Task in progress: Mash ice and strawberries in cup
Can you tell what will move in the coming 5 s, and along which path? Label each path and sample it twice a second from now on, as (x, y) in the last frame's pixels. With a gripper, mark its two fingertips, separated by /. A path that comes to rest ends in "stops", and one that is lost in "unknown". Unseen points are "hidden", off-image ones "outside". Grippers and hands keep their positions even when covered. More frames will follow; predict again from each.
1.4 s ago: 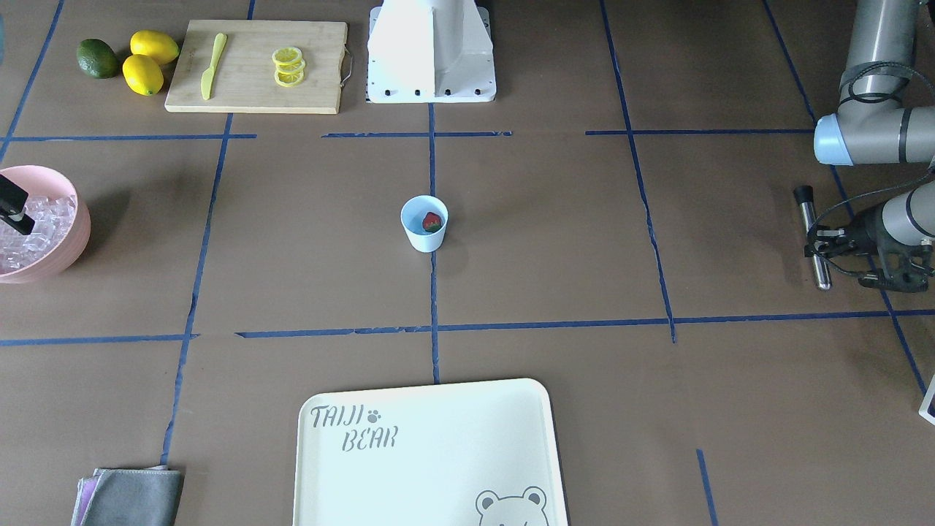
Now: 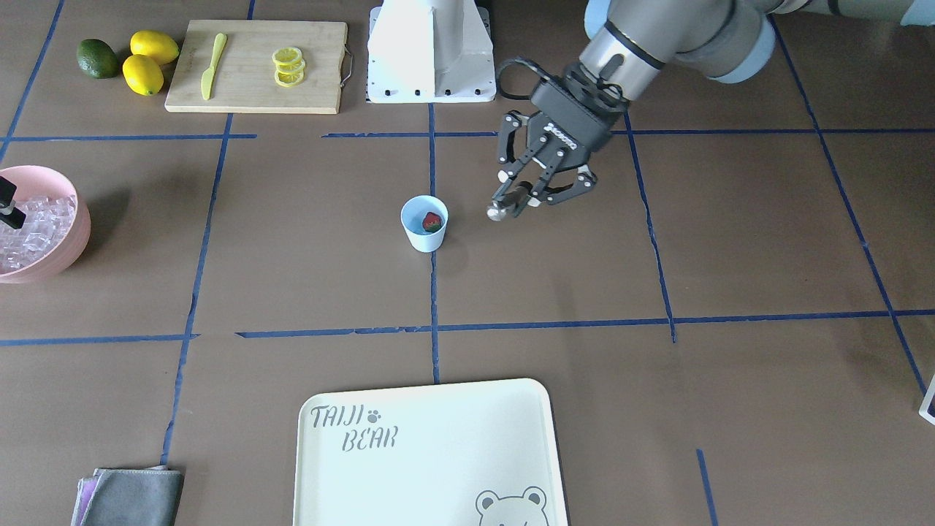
metal muddler with black tip: (511, 197) (471, 191) (430, 184) (407, 180) (405, 177) (404, 174) (404, 170) (409, 166) (449, 167) (592, 228) (694, 253)
robot's left gripper: (512, 216)/(496, 203) (430, 183)/(413, 171) (413, 177)/(396, 167) (407, 182)/(391, 172) (406, 184)/(391, 175) (410, 191)/(396, 182) (411, 191)/(397, 181) (402, 156)/(386, 145) (438, 171)/(419, 161) (571, 259)/(550, 252) (759, 267)/(739, 263)
robot's right gripper: (21, 224)/outside (16, 223)/outside (15, 223)/outside (14, 222)/outside (13, 221)/outside (12, 218)/outside (11, 212)/outside (10, 210)/outside (10, 211)/outside (9, 212)/outside (3, 215)/outside

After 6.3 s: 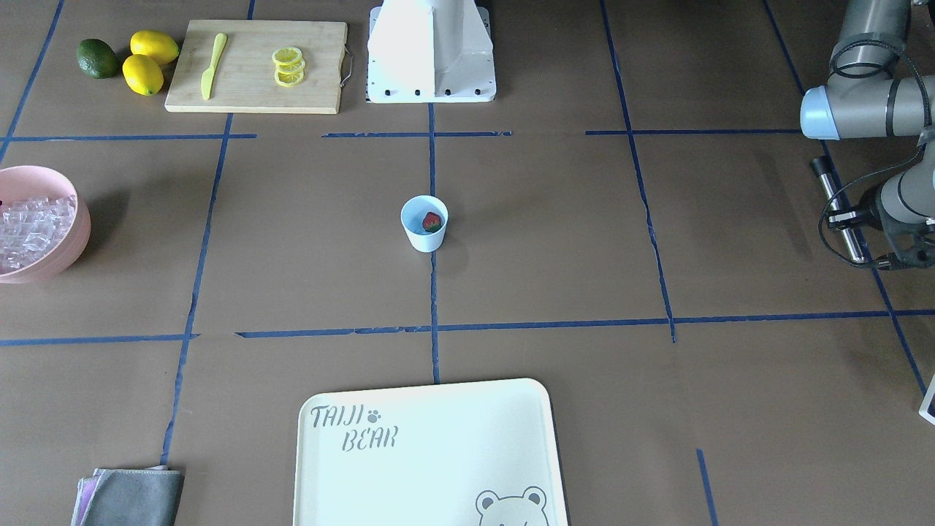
metal muddler with black tip: (840, 210) (828, 212) (817, 213) stops
robot's left gripper: (849, 225)/(833, 227) (844, 230)/(828, 233) (825, 229)/(809, 231) (820, 229)/(804, 230) (850, 220)/(796, 222) outside/(894, 180) outside outside outside outside outside

